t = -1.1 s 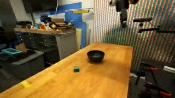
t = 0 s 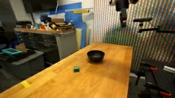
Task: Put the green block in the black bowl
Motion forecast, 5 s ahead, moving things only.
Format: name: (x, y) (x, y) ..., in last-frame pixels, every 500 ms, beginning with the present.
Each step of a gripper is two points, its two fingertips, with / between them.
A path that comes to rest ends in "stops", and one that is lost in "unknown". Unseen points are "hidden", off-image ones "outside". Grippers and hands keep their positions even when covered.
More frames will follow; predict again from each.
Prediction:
green block: (77, 69) (77, 69) (77, 69) (77, 69) (77, 69) (77, 69) (77, 69) (77, 69) (77, 69) (77, 69) (74, 63)
gripper: (123, 28)/(125, 27) (120, 29)/(120, 30) (113, 34)/(108, 37) (103, 41)/(96, 44) (94, 49)/(85, 52) (88, 56)/(77, 59) (83, 61)/(73, 64) (81, 65)/(71, 69) (80, 68)/(73, 71) (80, 68)/(74, 70) (77, 63)/(72, 64)

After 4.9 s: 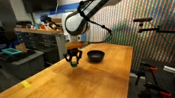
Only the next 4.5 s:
green block: (74, 64) (75, 52) (82, 48) (90, 46) (94, 47) (96, 51) (97, 53) (96, 56) (94, 58) (94, 58)
gripper: (78, 64)/(72, 66) (78, 51)/(72, 52) (85, 45)/(80, 45) (93, 45)/(88, 45) (97, 47)/(92, 47) (98, 50)/(94, 50) (100, 53)/(96, 53) (100, 53)/(93, 53) (98, 51)/(90, 51) (96, 48)/(88, 48)

